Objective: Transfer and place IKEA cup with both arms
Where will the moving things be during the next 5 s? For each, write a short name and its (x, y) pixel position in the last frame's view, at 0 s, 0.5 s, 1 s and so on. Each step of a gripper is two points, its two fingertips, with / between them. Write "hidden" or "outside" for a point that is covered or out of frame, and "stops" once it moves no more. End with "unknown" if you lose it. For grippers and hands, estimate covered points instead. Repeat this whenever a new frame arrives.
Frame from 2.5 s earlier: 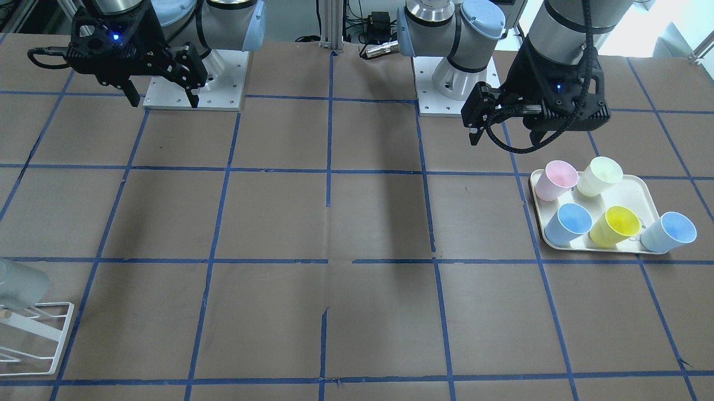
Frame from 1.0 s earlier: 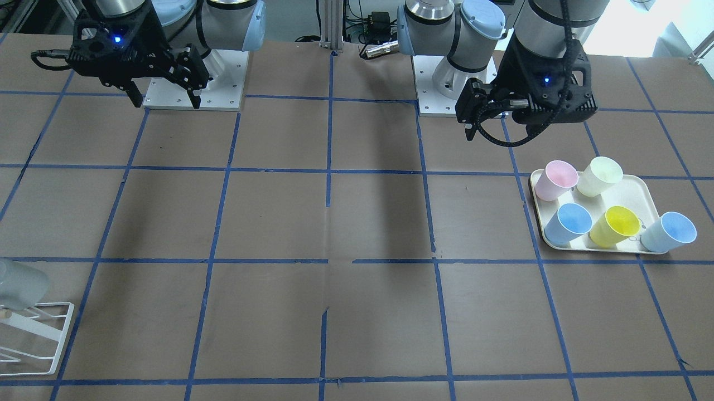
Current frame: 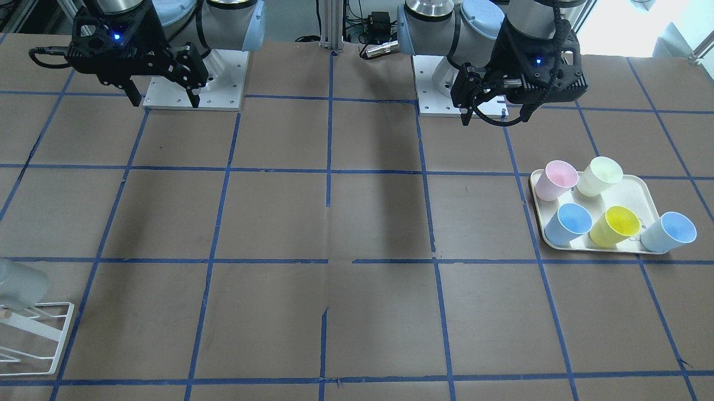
robot's right gripper: (195, 106)/(142, 104) (188, 108)/(134, 106) (157, 116)/(105, 111) (112, 150)/(59, 144) (63, 191)/(9, 186) (40, 223)/outside (28, 240)/outside (27, 256)/outside (25, 268)/outside (27, 274)/outside (33, 276)/outside

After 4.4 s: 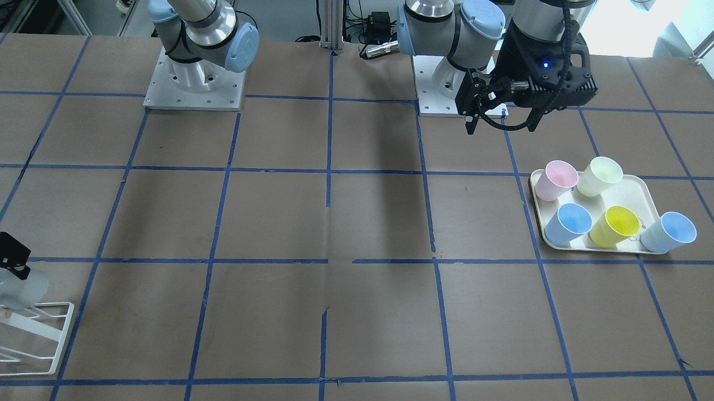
pale grey cup: (21, 284) (22, 285) (23, 286) (23, 286) (17, 275) (6, 249) (46, 221) (132, 190) (216, 160) (266, 140) (315, 119)
robot's left gripper: (527, 129)/(471, 132) (526, 129)/(471, 132) (527, 129)/(471, 132) (527, 129)/(472, 132) (527, 129)/(472, 131) (526, 129)/(471, 131) (524, 131)/(469, 133) (519, 132)/(464, 131) (552, 126)/(505, 115) (594, 129)/(566, 105) (562, 153)/(559, 123)
robot's right gripper: (26, 273)/outside (32, 276)/outside (30, 277)/outside (28, 277)/outside (21, 276)/outside outside outside (99, 170)/(56, 169) (234, 150)/(199, 150) (334, 107)/(306, 118) (362, 88)/(346, 102)

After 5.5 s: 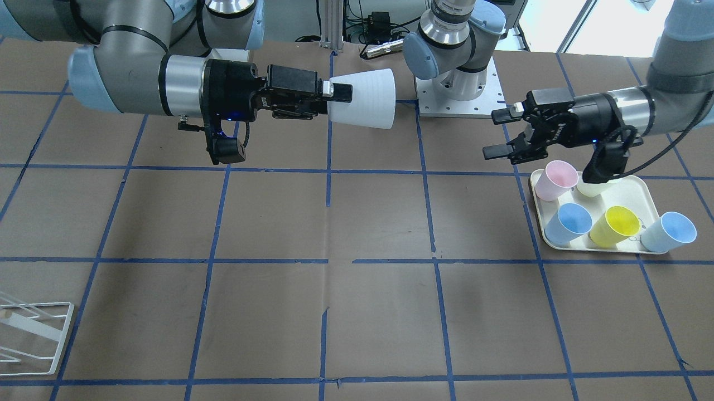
pale grey cup: (363, 99) (365, 100) (368, 101) (373, 100) (375, 102) (375, 103) (375, 101) (376, 100) (383, 102) (395, 106) (416, 112)
robot's left gripper: (482, 152)/(490, 119) (425, 145)/(433, 112) (401, 137)/(407, 103) (392, 127)/(397, 92) (385, 123)/(388, 93) (383, 128)/(386, 104) (381, 121)/(382, 108) (383, 113)/(383, 112) (382, 113)/(382, 111) (387, 110)/(387, 109) (425, 126)/(424, 125)
robot's right gripper: (351, 94)/(345, 106) (352, 97)/(350, 107) (354, 101)/(352, 110) (362, 99)/(358, 108) (362, 102)/(359, 110) (363, 104)/(359, 110) (363, 104)/(359, 110) (363, 104)/(359, 110) (351, 107)/(349, 113) (273, 143)/(286, 143) (244, 149)/(239, 146)

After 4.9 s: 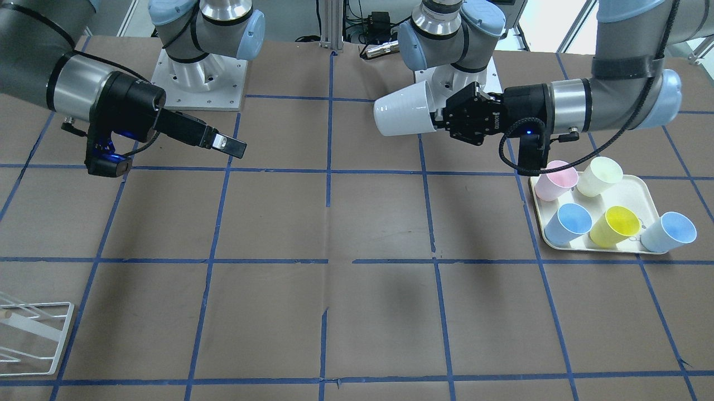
pale grey cup: (405, 110) (483, 122) (561, 134) (639, 146) (665, 169) (663, 181) (658, 184) (651, 181) (646, 182) stops
robot's left gripper: (416, 121)/(416, 120) (490, 158)/(489, 158) (583, 161)/(581, 160) (660, 149)/(659, 149) (690, 176)/(689, 175) (687, 190)/(686, 189) (674, 187)/(673, 186) (665, 184)/(664, 183) (662, 185)/(660, 184) (683, 191)/(663, 181) (706, 210)/(666, 192)
robot's right gripper: (246, 151)/(244, 148) (204, 139)/(178, 128) (191, 131)/(151, 118) (193, 128)/(143, 123) (192, 111)/(140, 107) (196, 110)/(145, 105) (204, 107)/(153, 103) stops

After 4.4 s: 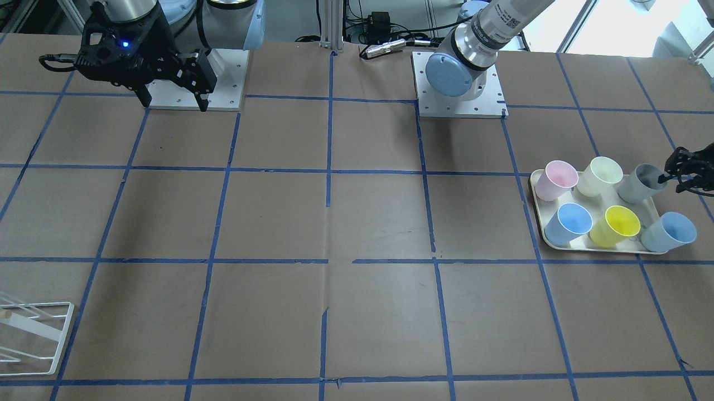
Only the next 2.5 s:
robot's left gripper: (674, 189)/(661, 182) (711, 209)/(673, 191) (655, 182)/(606, 167) (553, 130)/(498, 124) (529, 114)/(473, 115) (528, 113)/(471, 114)

